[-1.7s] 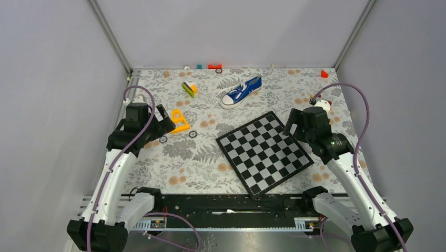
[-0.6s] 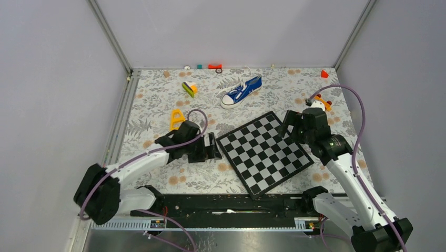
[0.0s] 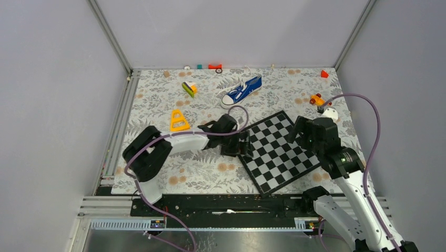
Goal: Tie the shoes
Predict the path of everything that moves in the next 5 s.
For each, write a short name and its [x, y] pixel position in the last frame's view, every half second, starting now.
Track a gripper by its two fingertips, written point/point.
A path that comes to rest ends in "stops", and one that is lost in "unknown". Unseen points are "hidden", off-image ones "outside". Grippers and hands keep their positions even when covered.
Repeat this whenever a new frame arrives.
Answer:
black and grey chessboard: [275, 152] [285, 151] [295, 151] [298, 150] [302, 151] stops
blue sneaker with white laces: [241, 93] [241, 93] [241, 93] [241, 93] [241, 93] [241, 93] [241, 93] [240, 95] [236, 102] [237, 135] [246, 169]
robot's left gripper: [237, 156]/[253, 156] [258, 155]/[273, 159] [212, 129]/[230, 129] [192, 126]/[211, 123] [189, 131]/[207, 127] [187, 130]/[205, 127] [184, 136]/[203, 133] [183, 140]/[202, 137] [182, 142]/[200, 138] [172, 139]/[192, 135] [182, 145]/[200, 140]
robot's right gripper: [290, 133]/[310, 139] [295, 134]/[315, 140] [257, 144]/[274, 147] [241, 154]/[257, 155] [247, 150]/[265, 152] [247, 99]/[264, 105] [239, 74]/[253, 84] [238, 87]/[249, 96] [242, 100]/[242, 100] [247, 147]/[247, 147] [244, 165]/[254, 163]

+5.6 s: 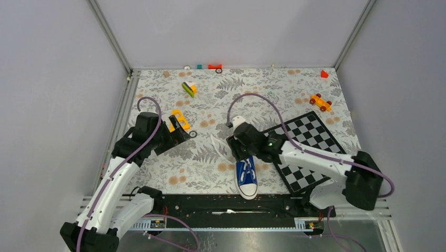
robot's left gripper: [172, 146]/[189, 137] [168, 153]/[185, 142] [167, 156]/[184, 146] [178, 156]/[193, 147] [204, 161]/[219, 156] [208, 145]/[219, 139] [213, 148]/[216, 147] [199, 134]/[199, 134] [196, 128]/[196, 128] [211, 122]/[211, 122] [223, 137]/[223, 137]
robot's right gripper: [233, 154]/[241, 149] [217, 147]/[224, 141] [218, 143]/[223, 139] [229, 139]/[229, 139] [264, 137]/[264, 137] [277, 143]/[277, 143] [279, 145]/[279, 145] [282, 146]/[282, 146] [285, 138]/[285, 138] [268, 128]/[268, 128] [240, 137]/[240, 137]

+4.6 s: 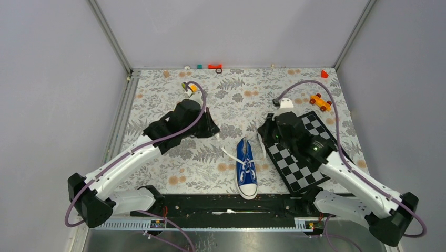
robot's left gripper: [219, 129]/[219, 129] [224, 137]/[224, 137] [234, 144]/[234, 144] [242, 138]/[242, 138] [245, 126]/[245, 126] [242, 126]/[242, 126] [240, 128]/[240, 128] [240, 126]/[240, 126] [240, 132]/[240, 132] [239, 130]/[239, 130] [235, 132]/[235, 132]
robot's right gripper: [258, 129]/[258, 129] [235, 140]/[235, 140] [227, 154]/[234, 153] [259, 147]/[264, 146] [256, 160]/[261, 159] [234, 168]/[239, 160] [222, 166]/[226, 155] [220, 165]/[223, 154] [219, 160]/[220, 157] [226, 161]/[226, 161] [238, 154]/[238, 154]

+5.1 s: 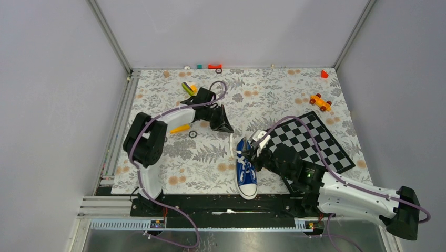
robot's left gripper: [233, 131]/[233, 131] [229, 138]/[229, 138] [223, 150]/[223, 150] stops
robot's right gripper: [242, 153]/[242, 153] [247, 152]/[247, 152] [256, 151]/[256, 151] [262, 155]/[262, 155] [268, 153]/[268, 153] [257, 154]/[257, 154] [255, 167]/[255, 167] [250, 164]/[250, 164] stops

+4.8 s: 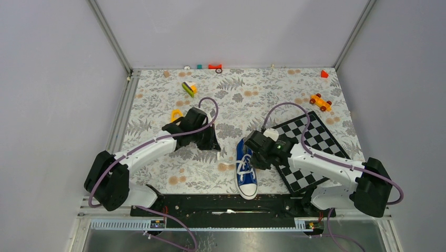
robot's right gripper: [253, 165]/[253, 165] [250, 160]/[250, 160] [249, 154]/[249, 154] [246, 154]/[252, 156] [251, 146]/[256, 148] [253, 153]/[256, 155] [249, 155]/[253, 157] [249, 156]/[251, 157] [259, 153]/[259, 153] stops

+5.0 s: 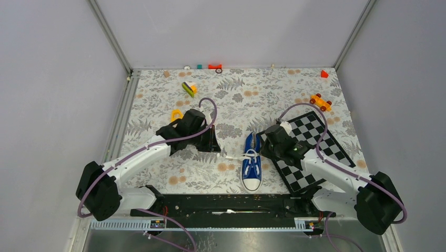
robot's left gripper: [220, 150]/[220, 150] [219, 150]/[219, 150] [207, 144]/[207, 144] [207, 147]/[207, 147] [221, 157]/[221, 157] [237, 160]/[237, 160] [248, 155]/[248, 155] [256, 148]/[256, 148] [257, 149]/[257, 149] [259, 148]/[259, 148] [231, 135]/[243, 135]
robot's right gripper: [259, 151]/[259, 151] [263, 149]/[263, 149] [289, 133]/[289, 133] [284, 131]/[284, 131] [247, 116]/[247, 116] [222, 128]/[229, 129] [263, 122]/[275, 126] [265, 143]/[270, 151] [259, 137]/[262, 145] [258, 140]/[258, 140] [269, 145]/[269, 145]

